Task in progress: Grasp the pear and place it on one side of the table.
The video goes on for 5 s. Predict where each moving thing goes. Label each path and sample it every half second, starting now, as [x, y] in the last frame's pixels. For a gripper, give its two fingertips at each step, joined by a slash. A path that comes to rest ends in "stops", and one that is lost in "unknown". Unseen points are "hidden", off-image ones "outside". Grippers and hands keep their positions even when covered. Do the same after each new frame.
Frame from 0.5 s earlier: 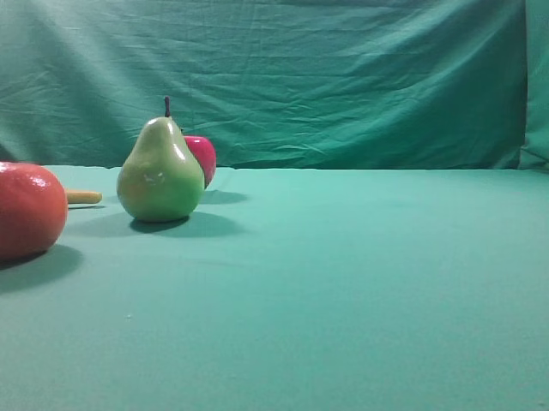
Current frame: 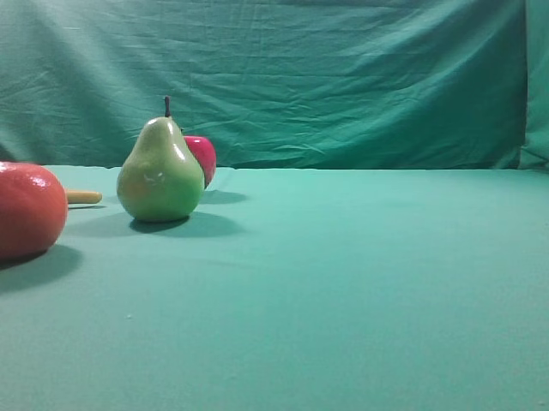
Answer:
green pear: [160, 174] [160, 174] [160, 174] [160, 174] [160, 174] [160, 174] [160, 174] [164, 165] [185, 119] [416, 70] [507, 141]
black robot gripper: outside outside outside outside [397, 60]/[407, 63] [306, 71]/[318, 74] [176, 108]/[229, 108] [127, 151]/[211, 141] [146, 124]/[222, 113] [377, 80]/[457, 58] [469, 156]/[543, 138]

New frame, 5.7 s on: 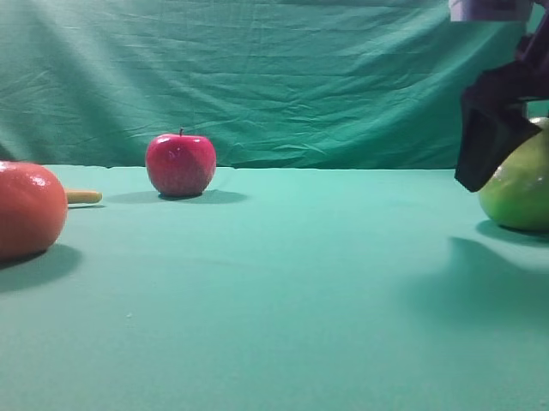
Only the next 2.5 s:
black robot gripper: [468, 188]/[547, 168] [474, 70]/[547, 58] outside outside outside outside

